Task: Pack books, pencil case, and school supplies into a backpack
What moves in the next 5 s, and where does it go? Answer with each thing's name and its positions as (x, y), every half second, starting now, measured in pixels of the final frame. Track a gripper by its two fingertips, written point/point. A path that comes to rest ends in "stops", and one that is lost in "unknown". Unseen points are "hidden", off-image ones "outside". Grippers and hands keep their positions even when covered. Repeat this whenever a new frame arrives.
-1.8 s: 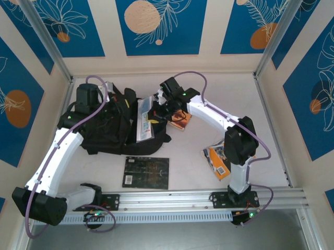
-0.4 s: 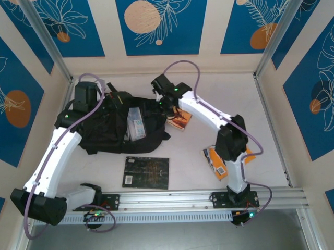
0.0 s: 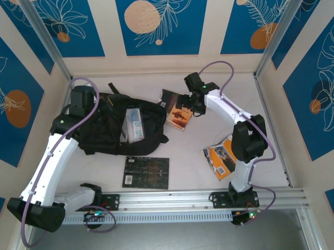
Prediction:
black backpack: (118, 125) (119, 127) (118, 127) (115, 126) (111, 125) (108, 124) stops
clear plastic pencil case: (134, 126) (135, 128) (134, 129) (130, 130) (127, 130) stops
small orange paperback: (181, 114) (181, 114) (180, 119) (176, 124) (172, 129) (168, 132) (165, 129) (161, 125) (159, 122) stops
robot's left gripper: (95, 102)/(95, 102) (121, 110)/(121, 110) (126, 112)/(126, 112) (126, 112)/(126, 112) (125, 114)/(125, 114) (128, 117)/(128, 117) stops
robot's right gripper: (185, 103)/(201, 107) (191, 94)/(203, 98) (185, 105)/(197, 109) (184, 123)/(195, 129) (186, 129)/(191, 132) (181, 126)/(186, 131) (165, 110)/(171, 116) (169, 102)/(178, 107) (167, 114)/(176, 122) (157, 108)/(171, 113) (157, 116)/(168, 117)

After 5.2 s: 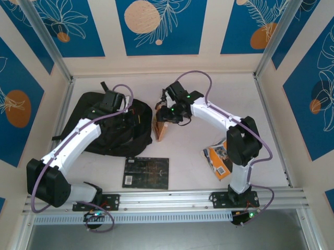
black backpack: (108, 124) (108, 124) (108, 125) (117, 127) (120, 127) (120, 128) (119, 126) (119, 126) (122, 127) (125, 128) (125, 128)
clear plastic pencil case: (125, 130) (125, 130) (125, 130) (137, 127) (142, 127) (141, 127) (140, 125) (143, 125) (145, 126) hidden hidden
small orange paperback: (160, 123) (164, 123) (170, 127) (181, 118) (163, 112) (142, 120) hidden hidden (130, 119) hidden hidden
robot's left gripper: (128, 117)/(128, 117) (128, 117)/(128, 117) (124, 114)/(124, 114) (117, 101)/(117, 101) (119, 101)/(119, 101) (118, 100)/(118, 100) (127, 97)/(127, 97) (128, 98)/(128, 98) (118, 105)/(118, 105) (129, 108)/(146, 109) (172, 113)/(187, 118)
robot's right gripper: (162, 116)/(170, 117) (169, 115)/(178, 118) (177, 121)/(180, 122) (194, 117)/(196, 119) (175, 106)/(177, 108) (143, 115)/(145, 117) (123, 115)/(124, 117) (130, 109)/(133, 112) (143, 104)/(155, 110) (192, 111)/(203, 117) (228, 145)/(241, 158)

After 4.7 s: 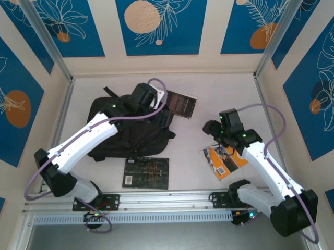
large orange workbook: (228, 156) (227, 155) (227, 154) (225, 152) (218, 149) (210, 145) (203, 143) (198, 144) (193, 145) (193, 142) (194, 137)
robot's left gripper: (142, 104)/(159, 108) (187, 128)/(201, 133) (200, 137)/(212, 141) (192, 139)/(202, 143) (186, 147)/(190, 148) (173, 142)/(184, 145) (177, 135)/(186, 135) (179, 138)/(188, 138) (171, 137)/(179, 137) (173, 137)/(181, 137) (163, 130)/(177, 130)
robot's right gripper: (213, 125)/(224, 134) (238, 153)/(249, 168) (234, 153)/(242, 167) (228, 151)/(238, 164) (216, 137)/(226, 148) (214, 128)/(224, 138) (213, 130)/(226, 138) (209, 132)/(221, 140) (205, 136)/(213, 144) (199, 134)/(203, 138) (202, 131)/(203, 132)

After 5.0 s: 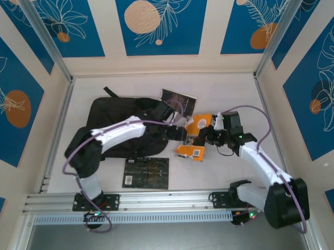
large orange workbook: (194, 137) (190, 134) (186, 131) (182, 128) (177, 122) (172, 109) (170, 101) (170, 101) (171, 104) (208, 111) (219, 118)
robot's left gripper: (164, 131)/(177, 130) (148, 114)/(163, 111) (156, 114)/(165, 115) (167, 113)/(169, 114) (166, 114)/(167, 114) (149, 96)/(150, 96) (150, 95)/(150, 95) (150, 97)/(150, 97) (149, 101)/(151, 100) (144, 111)/(159, 113) (150, 117)/(155, 119)
robot's right gripper: (202, 131)/(204, 132) (194, 113)/(195, 113) (190, 121)/(190, 120) (192, 118)/(192, 118) (194, 116)/(196, 115) (197, 117)/(198, 117) (190, 116)/(189, 116) (187, 113)/(187, 113) (190, 112)/(190, 113) (217, 119)/(218, 120) (227, 125)/(229, 126)

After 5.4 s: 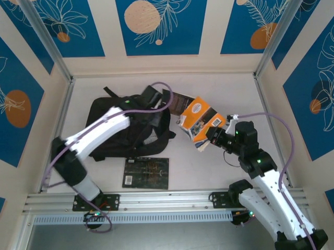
black backpack: (125, 127) (124, 128) (122, 128) (121, 128) (119, 127) stops
clear plastic pencil case: (146, 128) (143, 127) (143, 128) (140, 129) (139, 128) (140, 127) (141, 128) hidden hidden hidden hidden
large orange workbook: (201, 123) (168, 120) (162, 111) (152, 124) (134, 125) (123, 123) hidden hidden hidden hidden hidden
black book with antler cover: (146, 173) (146, 173) (146, 173) (146, 173) (146, 173) (146, 173) (146, 173) (146, 173) (145, 173) (144, 173) (154, 168)
robot's left gripper: (143, 110)/(143, 110) (113, 109)/(113, 109) (108, 107)/(108, 107) (104, 107)/(104, 107) (117, 108)/(117, 108) (115, 104)/(115, 104) (124, 109)/(139, 106) (125, 162)/(136, 162) (124, 169)/(132, 169) (125, 169)/(131, 169) (124, 159)/(140, 160)
robot's right gripper: (212, 126)/(213, 127) (182, 118)/(183, 119) (176, 108)/(176, 109) (168, 119)/(168, 120) (138, 116)/(138, 117) (140, 106)/(151, 112) (176, 128)/(185, 129) (167, 153)/(177, 155) (161, 157)/(170, 159) (162, 157)/(165, 158) (175, 153)/(175, 153)

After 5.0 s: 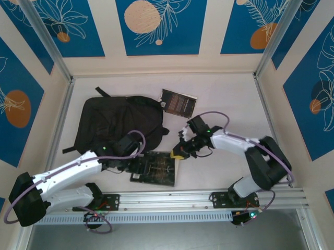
black book with antler cover: (154, 168) (171, 154) (173, 153) (173, 151) (169, 137) (169, 115) (170, 113) (170, 113) (171, 114) (172, 119) (171, 124)
robot's left gripper: (124, 159)/(140, 160) (147, 144)/(160, 160) (160, 146)/(169, 160) (160, 149)/(161, 151) (145, 126)/(147, 127) (147, 109)/(148, 108) (149, 110)/(149, 108) (146, 112)/(146, 111) (144, 112)/(145, 110) (133, 114)/(140, 103) (149, 113)/(150, 112)
robot's right gripper: (175, 153)/(175, 154) (191, 144)/(191, 145) (191, 143)/(191, 144) (195, 137)/(199, 144) (205, 124)/(211, 130) (195, 121)/(198, 131) (190, 116)/(187, 125) (193, 112)/(191, 117) (191, 111)/(190, 112) (192, 115)/(191, 116) (193, 120)/(193, 121)

